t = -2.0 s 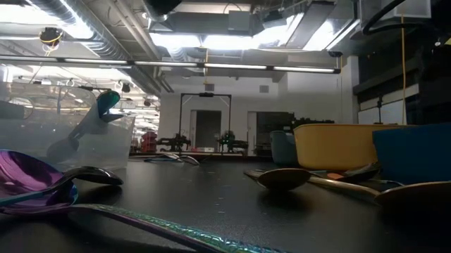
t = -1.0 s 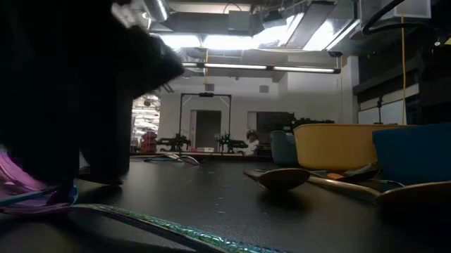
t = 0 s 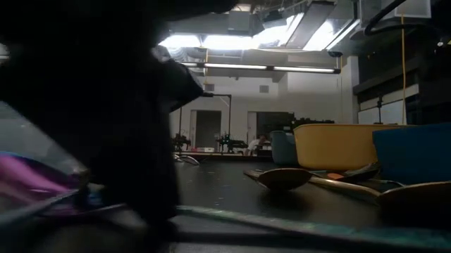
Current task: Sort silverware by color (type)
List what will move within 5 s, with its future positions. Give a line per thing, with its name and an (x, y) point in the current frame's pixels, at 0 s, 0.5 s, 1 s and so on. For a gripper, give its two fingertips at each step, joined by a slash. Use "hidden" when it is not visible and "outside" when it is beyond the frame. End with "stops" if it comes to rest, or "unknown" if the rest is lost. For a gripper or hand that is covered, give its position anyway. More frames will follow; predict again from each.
iridescent purple spoon: (134, 207) (197, 164) (260, 121) (310, 86) hidden hidden hidden hidden (65, 4) (54, 69) (60, 86)
teal-handled spoon: (60, 198) (127, 156) (194, 114) (251, 91) (263, 140) (275, 190) (280, 209) stops
robot's left gripper: (182, 217)/(180, 218) (298, 154)/(298, 154) (350, 80)/(352, 79) (354, 41)/(356, 40) (361, 7)/(364, 6) outside outside outside (81, 4)/(78, 3) (59, 75)/(55, 75) (59, 100)/(56, 100)

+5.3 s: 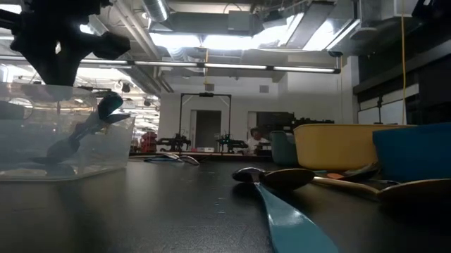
iridescent purple spoon: (63, 97) (64, 86) (67, 85) (77, 112) (80, 125) stops
robot's left gripper: (66, 100)/(63, 100) (63, 93)/(59, 93) (65, 93)/(62, 93) (76, 97)/(65, 96) (86, 99)/(70, 99) (90, 86)/(78, 85) (144, 25)/(136, 22) outside stops
robot's right gripper: outside outside/(444, 0) outside/(445, 1) outside/(445, 1) outside/(443, 2) outside outside outside (301, 24)/(298, 33) (304, 105)/(302, 107) (313, 142)/(311, 142)

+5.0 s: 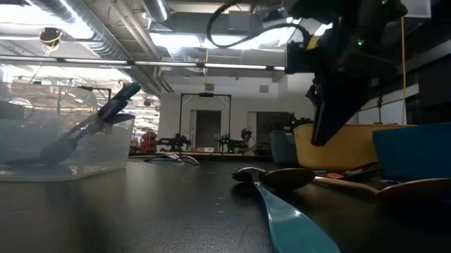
spoon with pale blue handle: (334, 174) (334, 174) (334, 174) (334, 174) (334, 174) (334, 174) (334, 174) (334, 174) (326, 163) (303, 132) (276, 93)
robot's right gripper: (313, 142)/(311, 142) (318, 167)/(315, 165) (318, 168)/(315, 165) (320, 168)/(317, 167) (313, 166)/(310, 165) (302, 155)/(299, 154) (318, 174)/(314, 172) (316, 175)/(315, 175) (318, 167)/(318, 167) (310, 131)/(310, 131) (272, 88)/(272, 88)

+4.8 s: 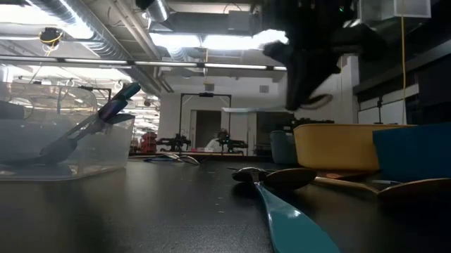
spoon with pale blue handle: (285, 108) (263, 72) (240, 37) (227, 15) (228, 16) (228, 16) (228, 16) (228, 16) (227, 13) (225, 11) (222, 11)
robot's left gripper: outside outside (205, 8)/outside (205, 13)/(209, 4) (206, 12)/(207, 8) (207, 10)/(207, 9) (207, 9)/(207, 9) (207, 9)/(207, 9) (208, 11)/(209, 7) (211, 16)/(212, 13) (211, 15)/(211, 15)
robot's right gripper: (288, 107)/(288, 107) (247, 51)/(247, 51) (218, 16)/(218, 16) (216, 14)/(216, 14) (217, 14)/(217, 14) (217, 15)/(217, 14) (217, 15)/(216, 14) (217, 14)/(216, 14) (215, 13)/(215, 13) (210, 5)/(210, 5) (210, 6)/(209, 4)

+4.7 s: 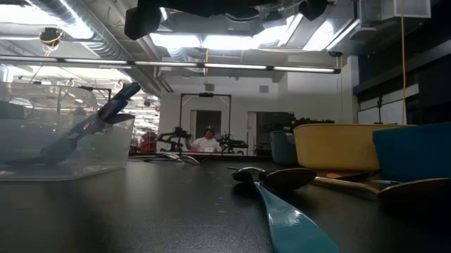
spoon with pale blue handle: (224, 11) (221, 11) (194, 16) (130, 20) hidden hidden hidden hidden hidden hidden hidden
robot's left gripper: (211, 15)/(212, 14) (211, 15)/(211, 15) (190, 18)/(190, 18) (19, 3)/(19, 3) outside outside outside outside outside outside outside
robot's right gripper: (210, 5)/(210, 5) (209, 4)/outside outside (268, 3)/outside (271, 4)/(266, 0) (273, 3)/(267, 0) outside outside outside/(276, 0) (323, 47)/(317, 47) (297, 93)/(295, 94)

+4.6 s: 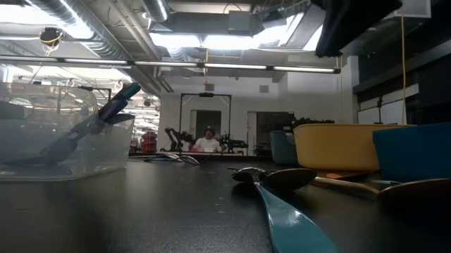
dark metal spoon: (307, 174) (307, 174) (307, 174) (307, 174) (307, 174) (307, 174) (309, 173) (311, 173) (311, 172) (303, 162) (265, 117)
robot's right gripper: (321, 54)/(316, 54) (292, 102)/(290, 103) (285, 139)/(283, 139) (277, 168)/(276, 166) (276, 167)/(275, 166) (276, 167)/(275, 166) (277, 168)/(276, 166) (282, 172)/(282, 171) (282, 171)/(282, 171) (281, 170)/(281, 170) (246, 131)/(246, 131)

